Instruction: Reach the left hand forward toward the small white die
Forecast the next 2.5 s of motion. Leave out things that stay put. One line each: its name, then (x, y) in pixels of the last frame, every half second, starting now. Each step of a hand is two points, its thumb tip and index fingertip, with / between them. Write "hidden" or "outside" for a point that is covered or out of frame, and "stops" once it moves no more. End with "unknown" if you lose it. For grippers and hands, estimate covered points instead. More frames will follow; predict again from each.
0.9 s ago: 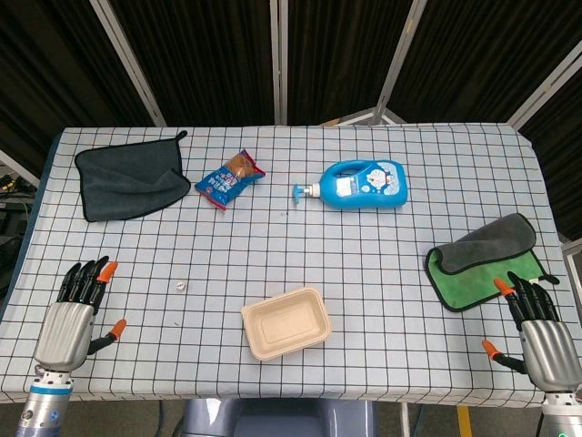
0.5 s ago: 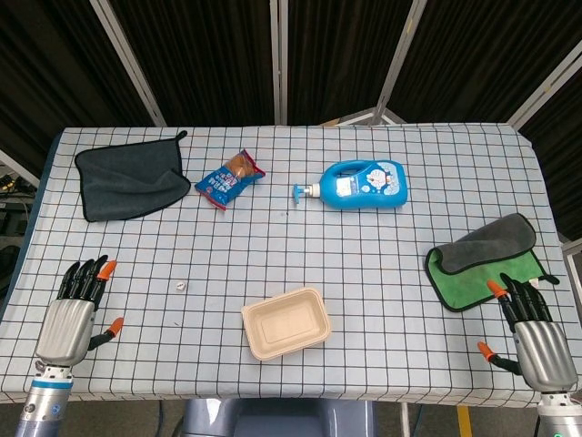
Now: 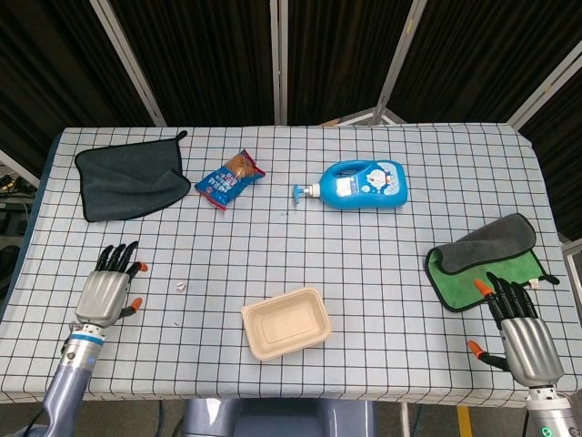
small white die: (181, 287) (181, 287) (181, 287) (185, 282) (206, 273) (231, 267)
left hand: (140, 300)/(145, 269) (171, 293)/(178, 269) (177, 292)/(182, 277) (184, 287)/(189, 276) (200, 277)/(206, 259) (216, 270)/(223, 240)

